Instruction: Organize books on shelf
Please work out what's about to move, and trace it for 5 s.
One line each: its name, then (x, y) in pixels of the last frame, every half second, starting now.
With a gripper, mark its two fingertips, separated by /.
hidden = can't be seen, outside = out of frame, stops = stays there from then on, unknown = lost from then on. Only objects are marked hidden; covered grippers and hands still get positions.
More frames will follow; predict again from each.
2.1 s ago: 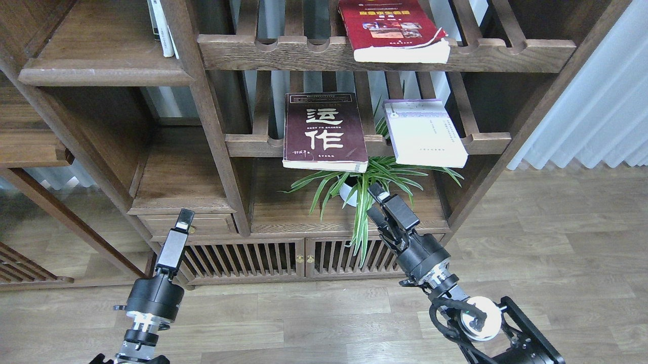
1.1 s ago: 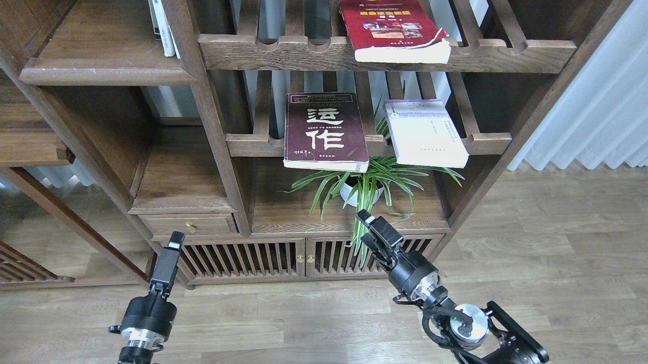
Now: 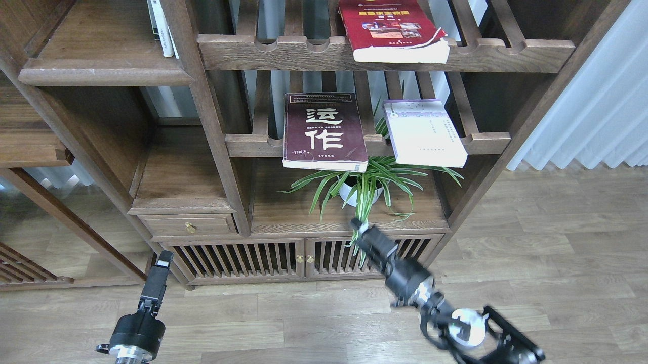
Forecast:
white paperback book: (425, 132) (425, 132) (425, 132) (425, 131) (422, 158) (396, 241) (319, 298) (313, 310) (308, 322) (303, 322) (248, 291)
robot's left gripper: (147, 254)/(192, 266) (143, 252)/(189, 265) (141, 250)/(186, 263) (139, 251)/(185, 263) (141, 255)/(186, 268) (165, 271)/(206, 286) (217, 276)/(250, 296) (238, 280)/(270, 302) (271, 298)/(294, 317) (289, 309)/(292, 311) (243, 278)/(244, 279)
robot's right gripper: (366, 227)/(336, 255) (410, 160)/(375, 178) (449, 156)/(416, 159) (435, 146)/(433, 146) (442, 166)/(440, 166) (403, 269)/(401, 269) (339, 310)/(336, 312) (338, 320)/(335, 322) (331, 330)/(328, 332) (327, 335)/(323, 337) (339, 331)/(307, 360)

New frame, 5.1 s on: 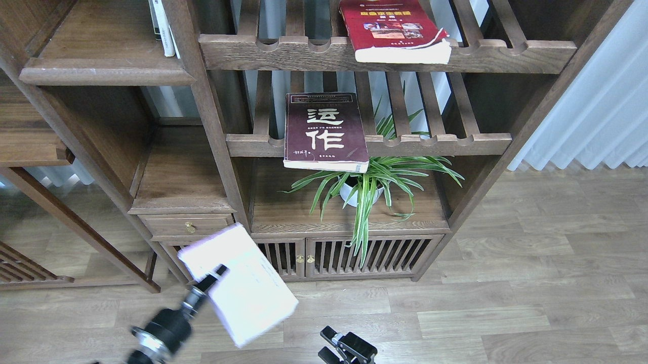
white paperback book: (238, 285) (111, 131) (51, 19) (59, 7) (69, 0) hidden (140, 12) (136, 18) stops
robot's left gripper: (221, 261)/(223, 262) (57, 77)/(60, 78) outside outside outside outside outside outside (53, 13)/(109, 65) (60, 128)/(105, 166) (56, 143)/(100, 179)
robot's right gripper: (340, 333)/(309, 362) (350, 339)/outside (352, 342)/outside (351, 342)/outside (351, 339)/outside (350, 328)/(320, 355) (353, 326)/(323, 352) (365, 286)/(333, 307) (384, 225)/(350, 245) (374, 120)/(333, 149) (397, 58)/(353, 81)

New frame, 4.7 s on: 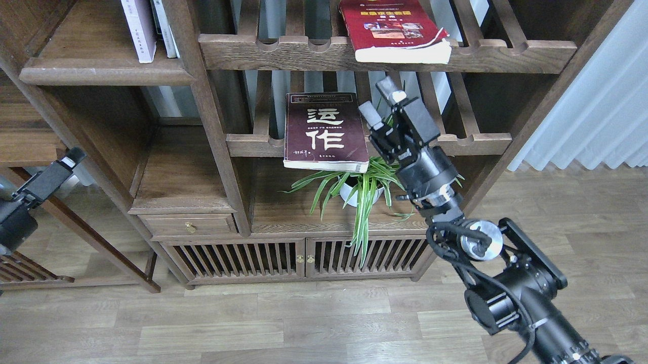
red textbook: (392, 22) (392, 22) (393, 20) (411, 47) (445, 112) (428, 223) (356, 278) (329, 289) (310, 292) (288, 294) (158, 184)
robot's left gripper: (54, 137)/(99, 174) (57, 146)/(101, 182) (56, 145)/(100, 181) (57, 146)/(101, 182) (104, 184)/(142, 217) (198, 241)/(231, 269) (270, 272)/(302, 299) (301, 289)/(326, 311) (299, 304)/(301, 305) (281, 276)/(282, 277) (132, 162)/(134, 163)
robot's right gripper: (393, 70)/(347, 96) (401, 46)/(358, 67) (407, 28)/(391, 32) (411, 52)/(408, 53) (465, 162)/(462, 163) (450, 251)/(446, 253) (361, 295)/(357, 297) (346, 305)/(342, 308) (332, 321)/(327, 325) (347, 335)/outside (351, 338)/outside

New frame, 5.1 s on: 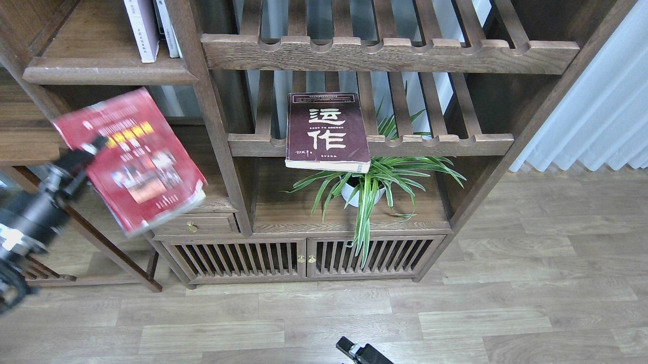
white paperback book: (142, 19) (142, 19) (142, 19) (142, 19) (142, 19) (164, 18) (155, 20) stops
red textbook: (132, 161) (36, 48) (16, 1) (81, 0) (103, 2) (139, 9) (115, 18) (103, 27) (86, 44) stops
robot's left gripper: (107, 134)/(109, 135) outside outside outside outside outside outside outside/(109, 35) (67, 50)/(119, 96) (113, 143)/(153, 180) (96, 253)/(132, 282)
robot's right gripper: (350, 339)/outside (351, 344)/outside (351, 343)/outside (349, 342)/outside (348, 340)/outside (350, 344)/outside (351, 334)/outside (351, 333)/outside (353, 328)/(324, 359) (356, 311)/(326, 341) (345, 233)/(315, 263)

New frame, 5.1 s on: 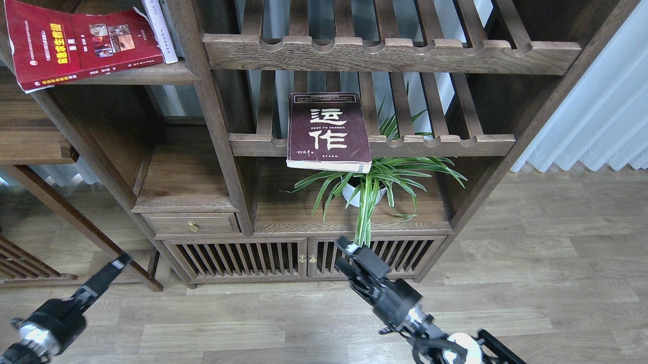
maroon book with large white characters: (329, 131) (328, 124) (329, 123) (328, 125) (328, 125) (328, 125) (328, 124) (293, 140) (303, 177) (322, 236) (287, 281)
robot's left gripper: (80, 262)/(118, 289) (54, 262)/(95, 287) (54, 261)/(95, 286) (55, 263)/(96, 289) (54, 262)/(95, 288) (52, 261)/(93, 287) (49, 263)/(91, 289) (49, 263)/(90, 288) (85, 284)/(127, 302) (182, 263)/(216, 285) (226, 270)/(259, 294)
robot's right gripper: (339, 220)/(309, 251) (358, 149)/(327, 173) (354, 157)/(324, 181) (342, 166)/(313, 192) (353, 147)/(328, 168) (351, 148)/(332, 163) (340, 153)/(338, 155) (315, 155)/(314, 156) (323, 204)/(322, 205) (348, 267)/(347, 268) (304, 301)/(303, 303)

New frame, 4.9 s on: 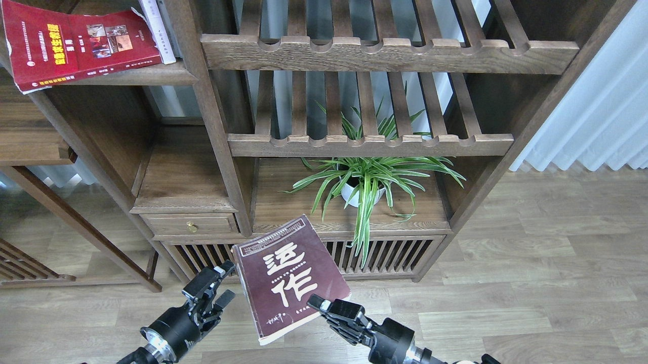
white paperback book: (157, 20) (157, 20) (157, 20) (157, 20) (156, 20) (153, 19) (148, 19) (150, 19) (150, 19) (143, 19) (144, 19)
red textbook: (86, 44) (86, 44) (86, 44) (86, 44) (83, 31) (81, 22) hidden hidden (96, 19) (85, 18) (87, 18)
maroon book with large white characters: (291, 279) (277, 288) (269, 296) (243, 290) (156, 167) (96, 75) (78, 36) (74, 18) (74, 0) (90, 0) (101, 0)
robot's left gripper: (221, 265)/(255, 288) (243, 279)/(270, 300) (253, 282)/(255, 284) (212, 261)/(214, 262) (132, 113)/(134, 115) (53, 17)/(57, 20) outside outside outside outside outside
robot's right gripper: (310, 300)/(309, 301) (293, 317)/(292, 319) (293, 323)/(292, 324) (310, 304)/(288, 344) (308, 303)/(287, 346) (310, 304)/(289, 347) (310, 304)/(289, 347) (312, 305)/(291, 348) (312, 304)/(291, 347) (310, 303)/(289, 346) (309, 300)/(288, 343)

